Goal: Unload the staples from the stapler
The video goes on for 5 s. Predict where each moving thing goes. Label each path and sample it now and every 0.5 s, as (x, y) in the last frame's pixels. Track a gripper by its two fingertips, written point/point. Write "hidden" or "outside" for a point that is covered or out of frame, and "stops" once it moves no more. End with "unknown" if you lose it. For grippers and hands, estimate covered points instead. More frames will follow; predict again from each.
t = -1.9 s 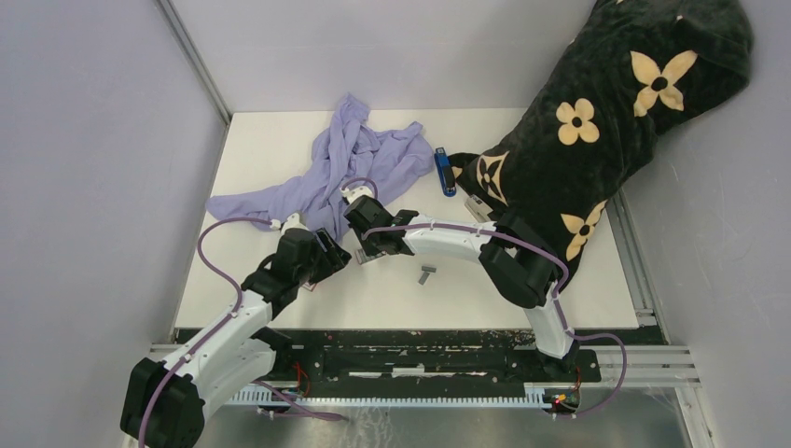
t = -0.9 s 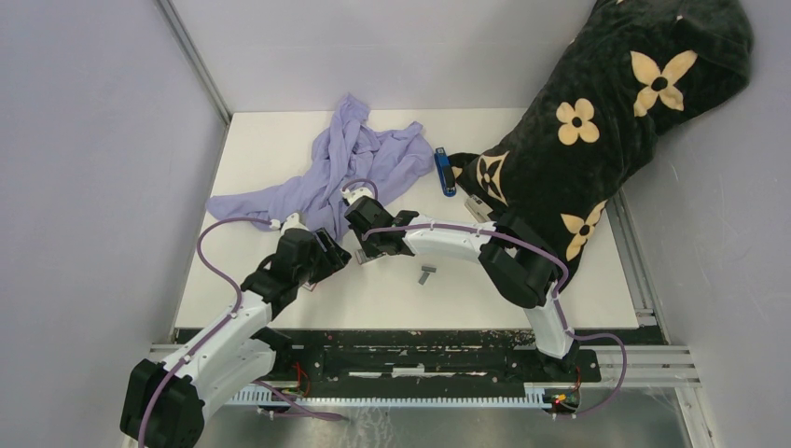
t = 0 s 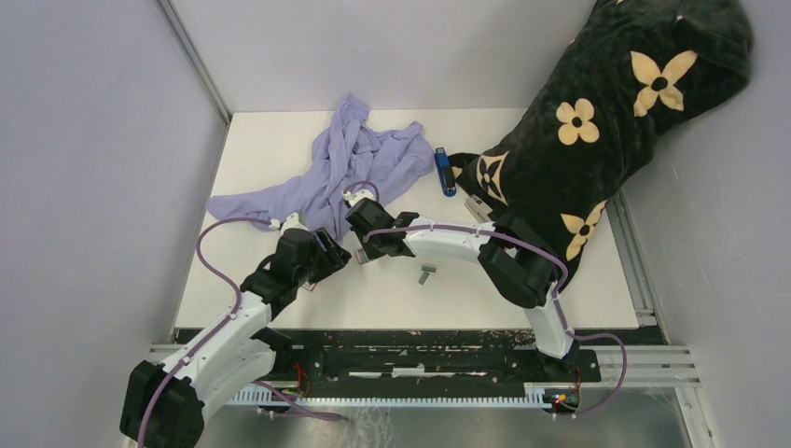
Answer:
robot's right gripper: (371, 247)/(374, 246) (372, 247)/(375, 245) (371, 247)/(376, 244) (372, 247)/(377, 243) (370, 248)/(382, 240) stops

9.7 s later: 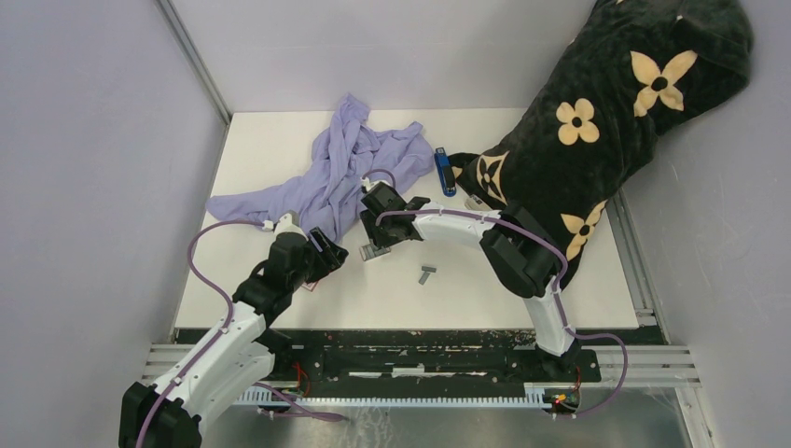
robot's left gripper: (327, 261)/(345, 251) (327, 257)/(347, 245) (337, 232)/(359, 222) (352, 230)/(373, 227) (364, 250)/(379, 249) (402, 265)/(422, 270) (410, 270)/(426, 275) (418, 270)/(432, 276) (416, 273)/(427, 277) stops
robot's right gripper: (375, 244)/(390, 237) (373, 239)/(388, 230) (414, 241)/(418, 231) (440, 231)/(442, 218) (453, 235)/(460, 218) (446, 231)/(455, 217) (452, 221)/(462, 206) stops

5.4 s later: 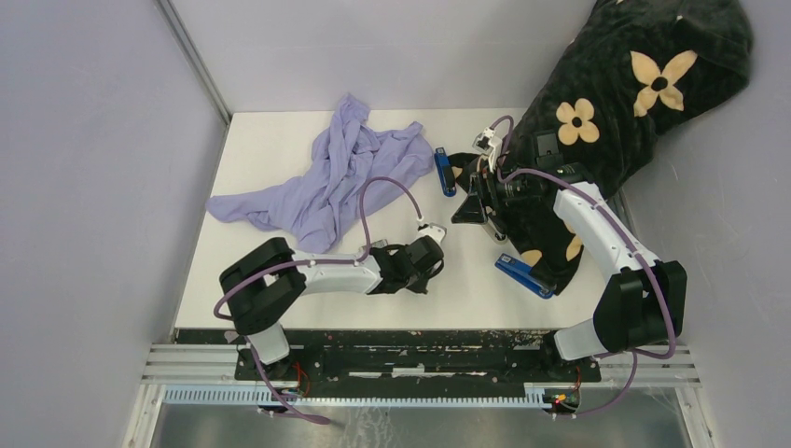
grey strip of staples: hidden (426, 239) (422, 216) (420, 195) (419, 194) (418, 196) (417, 198) (417, 198) (417, 199) (417, 202) (423, 217)
robot's left gripper: (422, 279)/(424, 280) (423, 262)/(425, 263) (421, 222)/(422, 222) (419, 199)/(419, 200) (419, 197)/(419, 198) (418, 199)/(418, 200) (417, 200)/(417, 201) (417, 201)/(417, 202) (417, 201)/(417, 202) (417, 202)/(417, 203) (386, 214)/(390, 222)
robot's right gripper: (452, 218)/(463, 205) (448, 218)/(455, 208) (438, 186)/(438, 181) (427, 178)/(421, 176) (423, 185)/(419, 182) (419, 191)/(417, 188) (418, 191)/(417, 189) (418, 191)/(417, 189) (417, 192)/(416, 190) (417, 192)/(417, 192) (423, 203)/(423, 202)

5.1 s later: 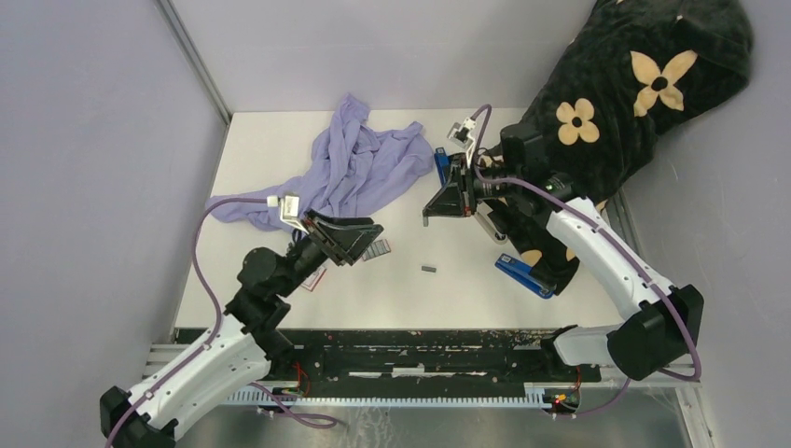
grey strip of staples: (425, 222) (418, 240) (409, 251) (396, 249) (376, 250) stops
robot's left gripper: (373, 218)/(382, 224) (344, 249)/(364, 250) (329, 249)/(354, 249) stops
robot's right gripper: (424, 210)/(424, 209) (414, 232)/(415, 231) (406, 244)/(407, 242) (386, 244)/(387, 242) (367, 246)/(369, 245) (370, 242)/(372, 240) stops

